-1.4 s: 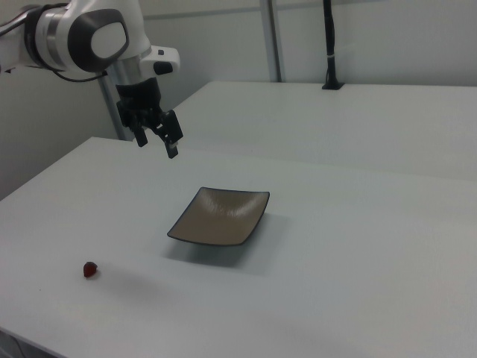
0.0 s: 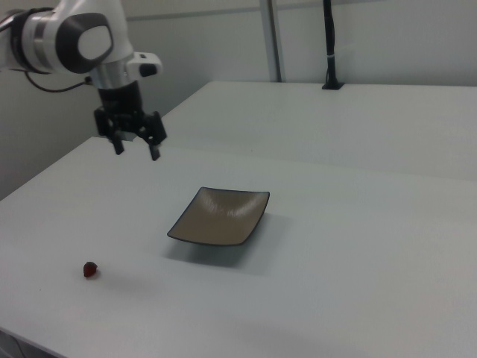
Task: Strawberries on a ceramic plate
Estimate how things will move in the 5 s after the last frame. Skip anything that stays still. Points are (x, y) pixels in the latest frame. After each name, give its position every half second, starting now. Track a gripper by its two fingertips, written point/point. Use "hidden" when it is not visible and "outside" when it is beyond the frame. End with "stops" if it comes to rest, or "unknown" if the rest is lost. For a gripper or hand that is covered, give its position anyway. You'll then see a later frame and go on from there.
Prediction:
small red strawberry: (90, 269) (90, 269) (90, 269) (90, 269) (90, 269) (89, 266) (88, 261) (108, 240) (143, 207) (179, 173) (196, 186)
gripper: (157, 159)/(124, 154) (101, 172)/(67, 171) (97, 217)/(64, 215) (99, 252)/(67, 250) (106, 264)/(74, 262) (102, 271)/(81, 269) (97, 273)/(86, 272) (100, 230)/(89, 229) (136, 192)/(125, 190) (185, 174)/(174, 171) (217, 185)/(207, 182)

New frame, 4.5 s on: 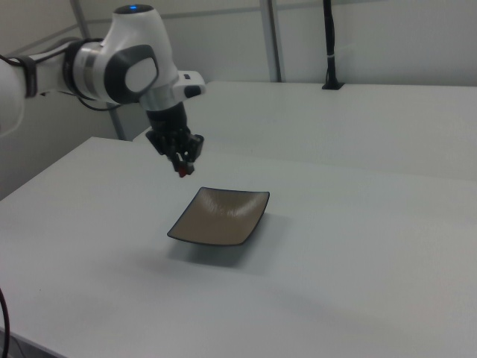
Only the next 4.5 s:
small red strawberry: (183, 170) (198, 187) (213, 205) (228, 222) stops
gripper: (191, 173)/(180, 170) (219, 187)/(209, 185) (230, 210)/(221, 208) (237, 215)/(214, 209) (234, 199)/(205, 192) (194, 170)/(164, 161) (173, 167)/(144, 156) (170, 161)/(141, 151) (196, 160)/(164, 153) (199, 159)/(166, 152)

